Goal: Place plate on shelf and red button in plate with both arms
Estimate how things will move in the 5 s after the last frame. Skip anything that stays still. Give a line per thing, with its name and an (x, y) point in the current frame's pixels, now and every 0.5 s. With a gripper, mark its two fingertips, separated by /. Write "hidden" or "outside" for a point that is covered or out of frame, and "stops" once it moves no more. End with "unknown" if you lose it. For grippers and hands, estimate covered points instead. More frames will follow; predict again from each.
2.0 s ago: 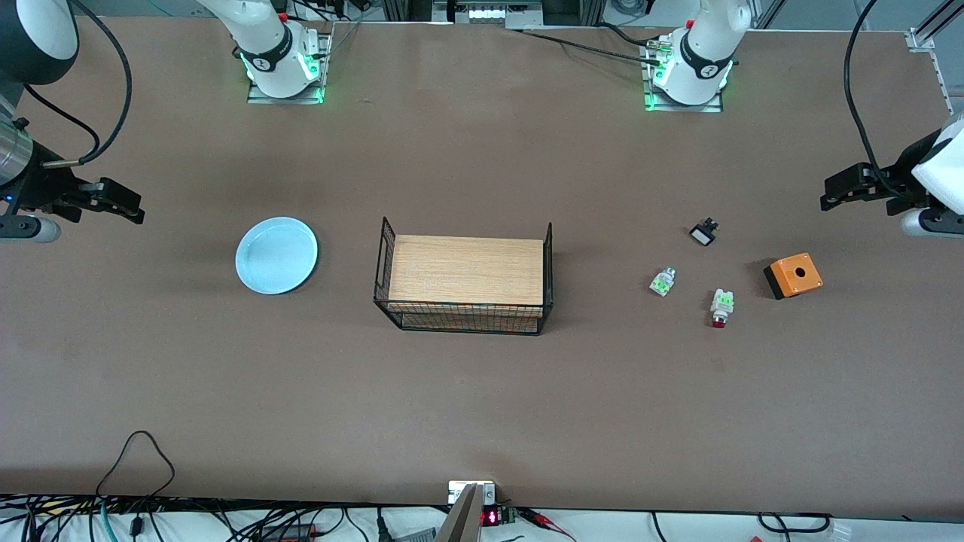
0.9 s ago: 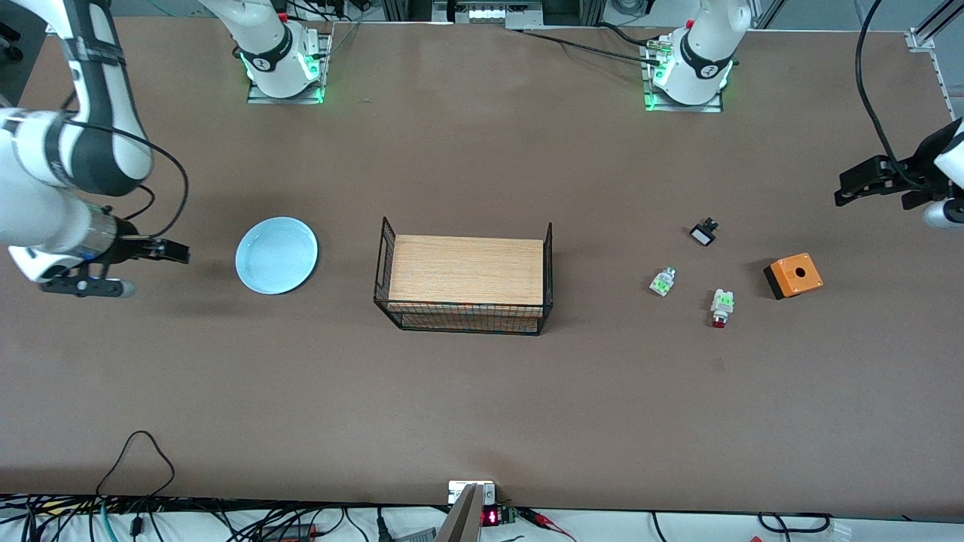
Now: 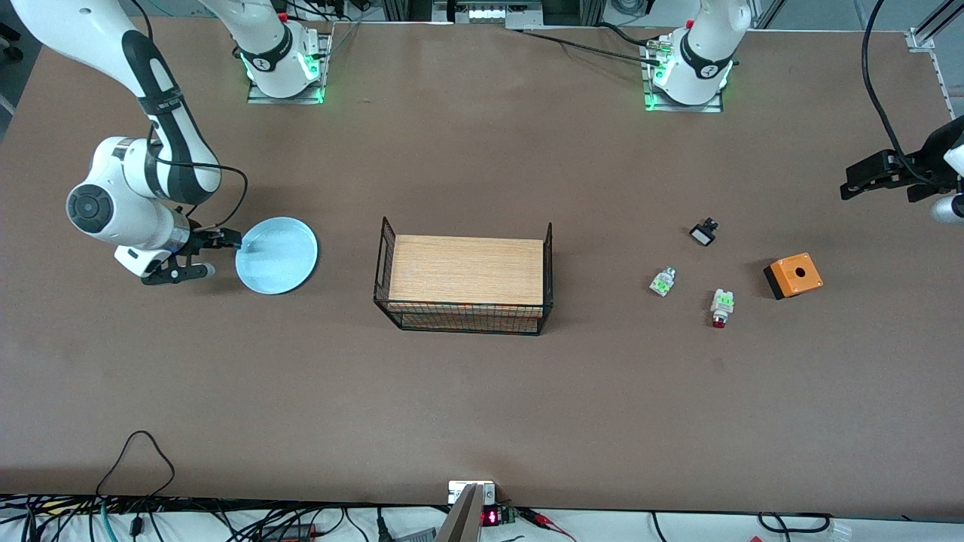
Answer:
light blue plate: (277, 254) (277, 254) (275, 251) (274, 247) (268, 239) (261, 221) (322, 209) (383, 218) (429, 235) (471, 251) (462, 258)
robot's right gripper: (198, 251)/(236, 245) (212, 253)/(248, 246) (226, 251)/(245, 247) (235, 251)/(239, 251) (223, 239)/(224, 239) (212, 212)/(213, 212) (277, 178)/(278, 179) (369, 186)/(370, 187) (425, 210)/(426, 211) (443, 210)/(444, 211) (436, 217)/(436, 218)

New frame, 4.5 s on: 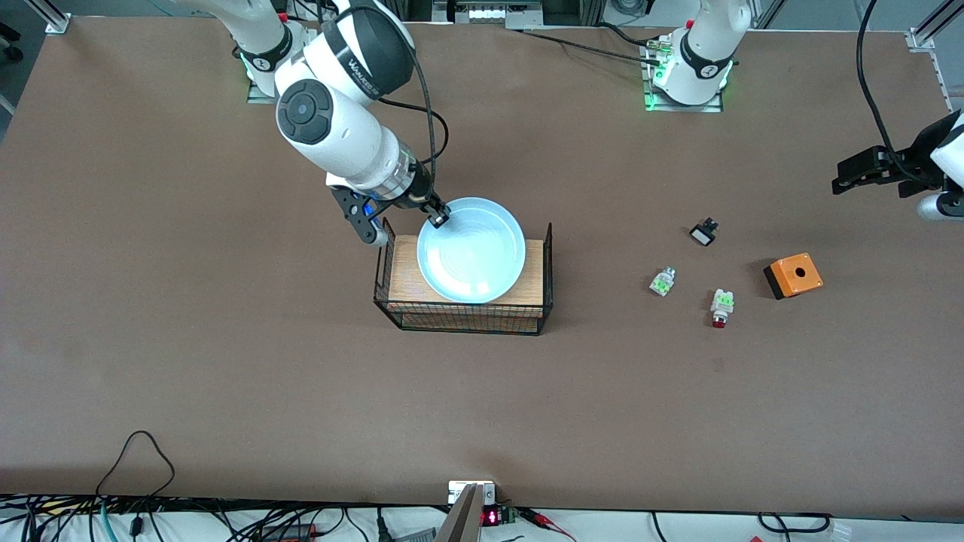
robot's left gripper: (835, 188)/(897, 192) (831, 190)/(892, 194) (784, 216)/(836, 221) (736, 278)/(780, 282) (704, 288)/(746, 299) (700, 304)/(732, 312) (716, 298)/(734, 302) (691, 259)/(712, 267) (574, 216)/(596, 221) (496, 242)/(518, 246) (457, 244)/(478, 248)
robot's right gripper: (443, 210)/(444, 211) (436, 216)/(437, 217) (435, 222)/(436, 224) (409, 214)/(423, 239) (342, 180)/(371, 216) (211, 216)/(255, 240) (80, 226)/(131, 237) (71, 208)/(126, 214) (71, 204)/(125, 208) stops

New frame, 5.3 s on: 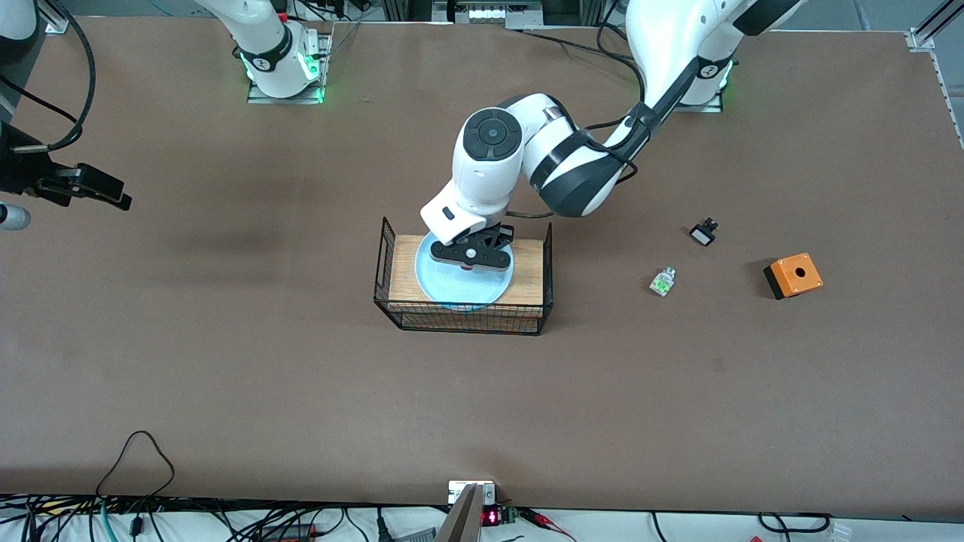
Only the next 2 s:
robot's left gripper: (457, 248)/(478, 251) (455, 249)/(502, 255) (562, 244)/(617, 237) (656, 238)/(716, 235) (763, 225)/(823, 223)

